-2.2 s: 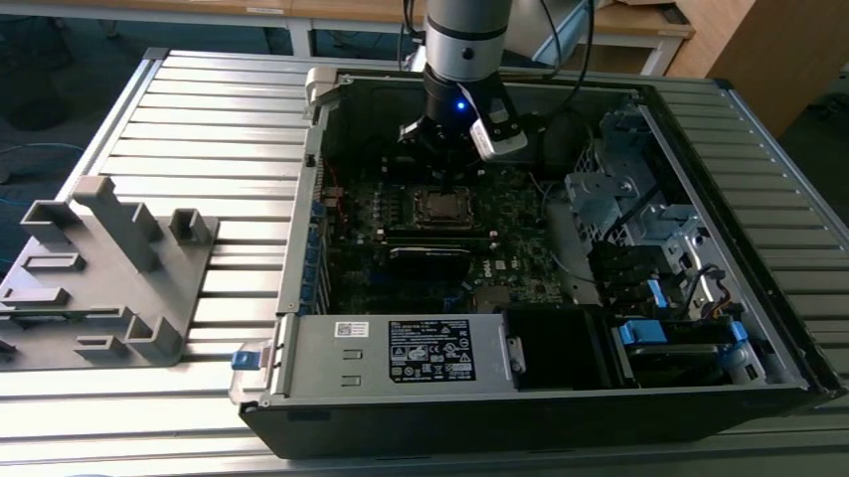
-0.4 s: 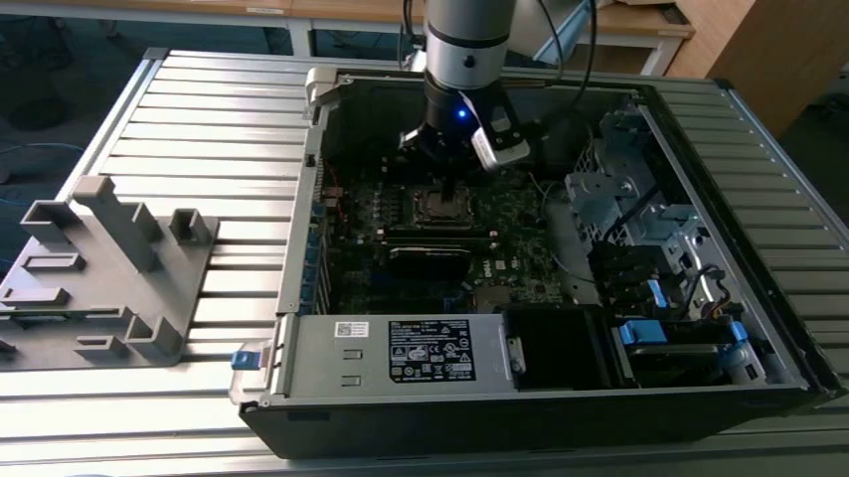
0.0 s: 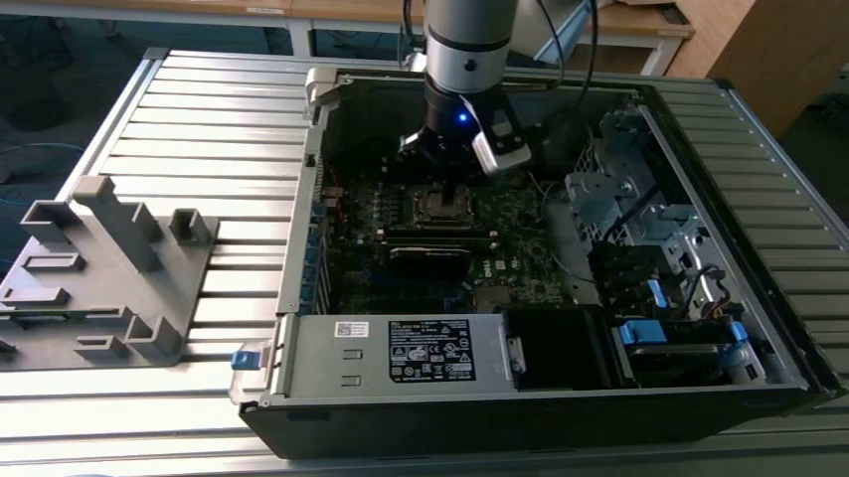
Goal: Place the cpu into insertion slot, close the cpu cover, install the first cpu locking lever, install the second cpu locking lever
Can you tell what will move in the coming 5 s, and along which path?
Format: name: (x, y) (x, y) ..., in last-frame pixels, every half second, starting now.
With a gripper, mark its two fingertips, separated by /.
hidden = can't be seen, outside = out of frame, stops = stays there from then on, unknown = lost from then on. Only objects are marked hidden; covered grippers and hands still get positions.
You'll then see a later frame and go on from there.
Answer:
gripper: (450, 201)/(450, 201) (451, 205)/(451, 205) (451, 208)/(451, 208) (451, 209)/(451, 209) (451, 209)/(451, 209) (450, 210)/(449, 210) (445, 211)/(445, 211) (439, 212)/(439, 212) stops

